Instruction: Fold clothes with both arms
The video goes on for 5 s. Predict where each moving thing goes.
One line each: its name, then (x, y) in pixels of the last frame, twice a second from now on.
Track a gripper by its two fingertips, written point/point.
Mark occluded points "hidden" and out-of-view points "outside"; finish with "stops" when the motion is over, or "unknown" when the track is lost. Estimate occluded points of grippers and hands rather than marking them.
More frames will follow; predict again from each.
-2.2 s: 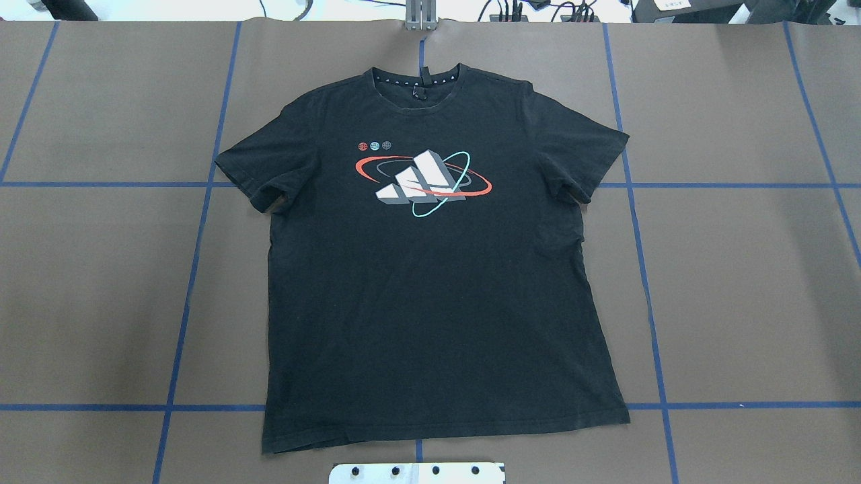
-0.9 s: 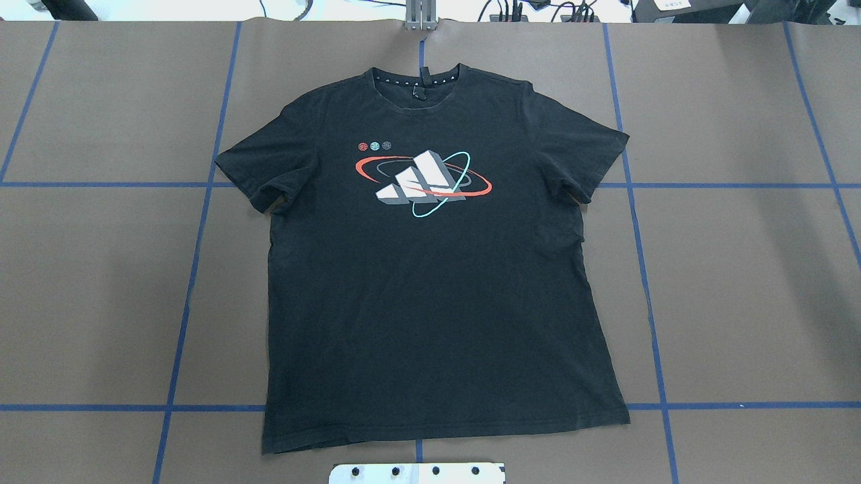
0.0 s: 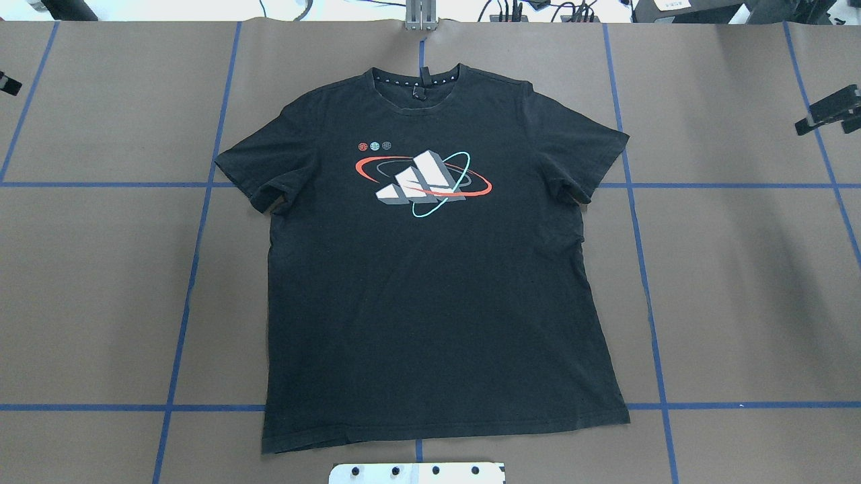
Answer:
robot's left gripper: outside/(30, 82) (22, 56)/(67, 71) (36, 53)/(80, 61) (39, 54)/(83, 61) (39, 54)/(83, 62) (39, 55)/(83, 62) (39, 54)/(83, 62) (37, 58)/(81, 66) (35, 61)/(79, 69) (41, 60)/(85, 67) (126, 91)/(168, 94)
robot's right gripper: (779, 129)/(820, 126) (673, 120)/(712, 110) (612, 128)/(650, 118) (604, 140)/(638, 131) (607, 142)/(635, 135) (617, 138)/(619, 138) (590, 126)/(591, 126) (527, 114)/(527, 114) (461, 117)/(461, 117) (444, 123)/(464, 121) (436, 123)/(480, 122)

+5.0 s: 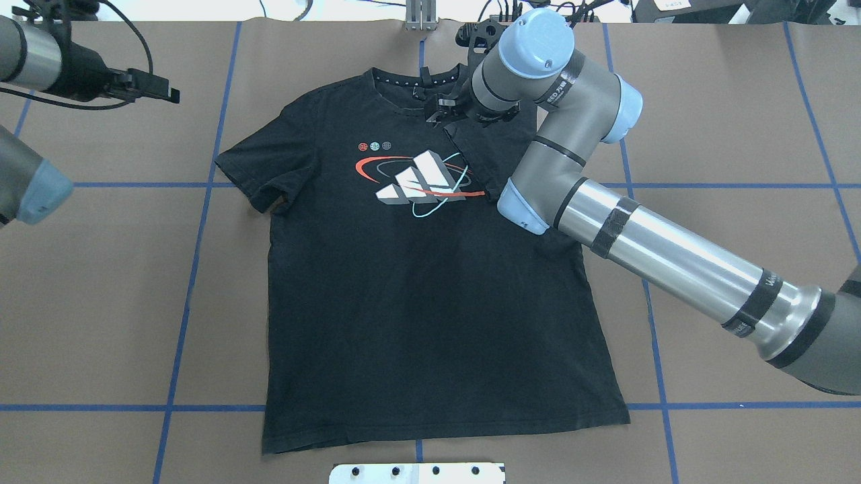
robot's left gripper: (136, 96)/(177, 98) (204, 127)/(245, 125) (213, 144)/(250, 143) (214, 149)/(249, 149) (217, 150)/(248, 150) (222, 150)/(245, 150) (229, 151)/(239, 150) (239, 147)/(239, 147) (259, 132)/(259, 132) (329, 107)/(329, 107) (373, 97)/(373, 97)
robot's right gripper: (437, 123)/(481, 123) (457, 125)/(502, 127) (464, 125)/(510, 128) (465, 125)/(510, 128) (465, 124)/(510, 128) (465, 124)/(511, 128) (466, 124)/(512, 128) (467, 123)/(512, 128) (471, 122)/(516, 126) (511, 125)/(555, 131) (541, 139)/(585, 147)

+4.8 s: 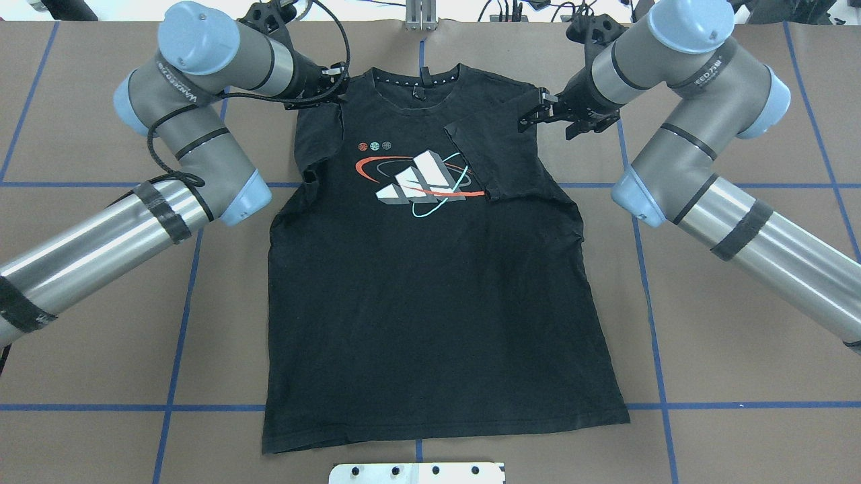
robot's left gripper: (357, 96)/(357, 96) (379, 100)/(380, 99) (365, 105)/(394, 88) (316, 146)/(353, 123) (238, 200)/(275, 177) (215, 214)/(252, 192) (211, 217)/(248, 195) stops
robot's right gripper: (530, 133)/(574, 140) (546, 142)/(589, 149) (545, 143)/(589, 151) (551, 162)/(595, 176) (586, 264)/(632, 275) (600, 351)/(647, 357) (599, 398)/(647, 400) (600, 409)/(648, 411) (600, 414)/(640, 415) stops

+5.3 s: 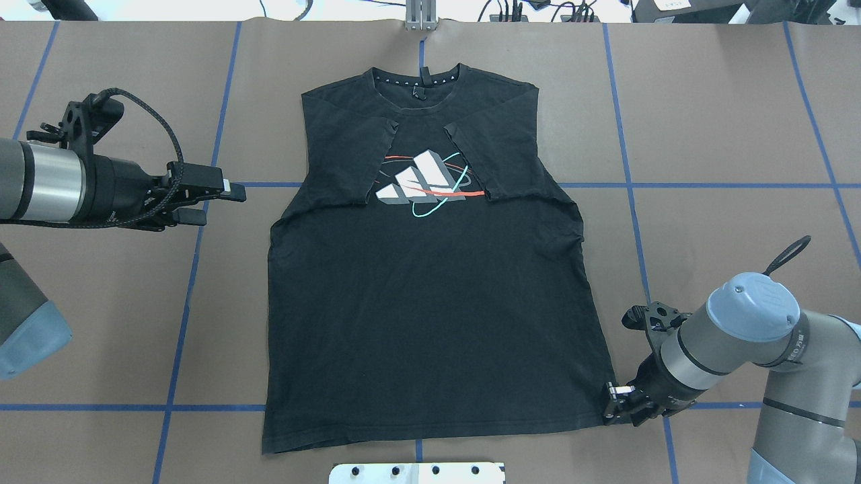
robot's left gripper: (208, 217)/(245, 196) (209, 217)/(245, 195) (209, 217)/(245, 195) (209, 218)/(246, 197) (214, 303)/(254, 286) (247, 403)/(290, 385) (246, 432)/(290, 413) (249, 438)/(295, 419) (255, 443)/(299, 426) (259, 444)/(298, 429) (262, 445)/(299, 431)
robot's right gripper: (604, 420)/(633, 420) (607, 421)/(632, 421) (613, 422)/(625, 422) (616, 418)/(617, 418) (610, 394)/(611, 394) (607, 377)/(608, 377) (606, 373)/(607, 373) stops

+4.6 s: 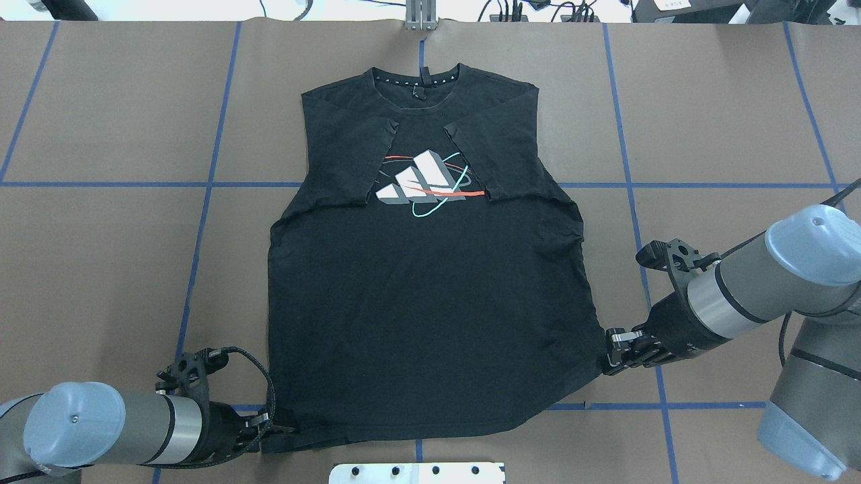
black printed T-shirt: (426, 269) (426, 269) (426, 269) (426, 269) (426, 270) (426, 274) (425, 278) (426, 287) (427, 304) (427, 305) (433, 257)
robot's left gripper: (260, 444)/(298, 430) (264, 445)/(300, 430) (284, 442)/(313, 431) (291, 438)/(307, 432) (293, 434)/(301, 431) (296, 431)/(297, 430) (263, 435)/(264, 435) (247, 462)/(248, 461) outside (237, 437)/(239, 436) (265, 316)/(266, 315)
robot's right gripper: (604, 369)/(605, 369) (607, 366)/(608, 366) (607, 366)/(608, 366) (606, 366)/(608, 366) (606, 367)/(607, 367) (605, 366)/(607, 366) (613, 376)/(615, 376) (655, 420)/(656, 421) (680, 470)/(681, 470) (653, 374)/(654, 375) (642, 272)/(643, 273)

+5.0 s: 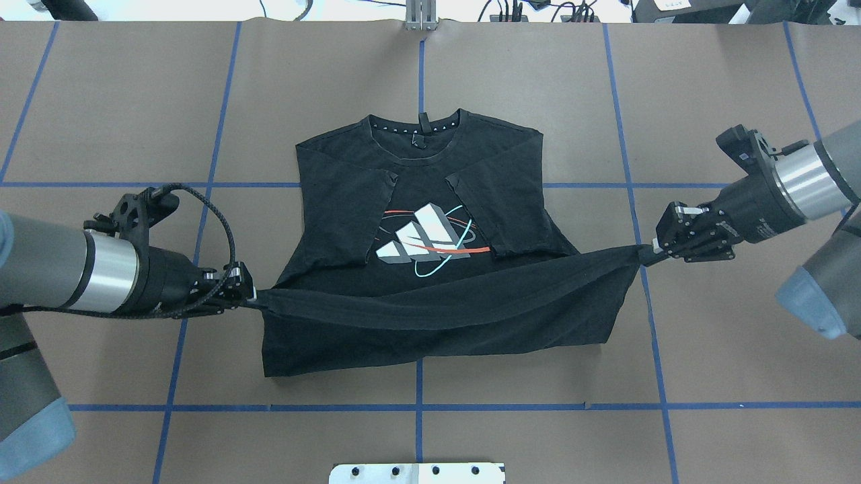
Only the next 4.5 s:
black printed T-shirt: (433, 253) (432, 233) (429, 217) (425, 210) stops
robot's left gripper: (265, 306)/(266, 305) (265, 218)/(266, 217) (253, 177)/(254, 177) (248, 150)/(249, 150) (270, 141)/(271, 140) (284, 158)/(285, 157) (274, 157)/(275, 156) (260, 148)/(262, 147) (266, 139)/(267, 138) (272, 135)/(273, 134)
robot's right gripper: (640, 264)/(641, 264) (623, 199)/(624, 200) (622, 159)/(622, 160) (611, 136)/(612, 137) (597, 130)/(598, 130) (584, 140)/(585, 141) (590, 138)/(591, 138) (597, 132)/(598, 133) (592, 122)/(592, 123) (585, 116)/(586, 117)

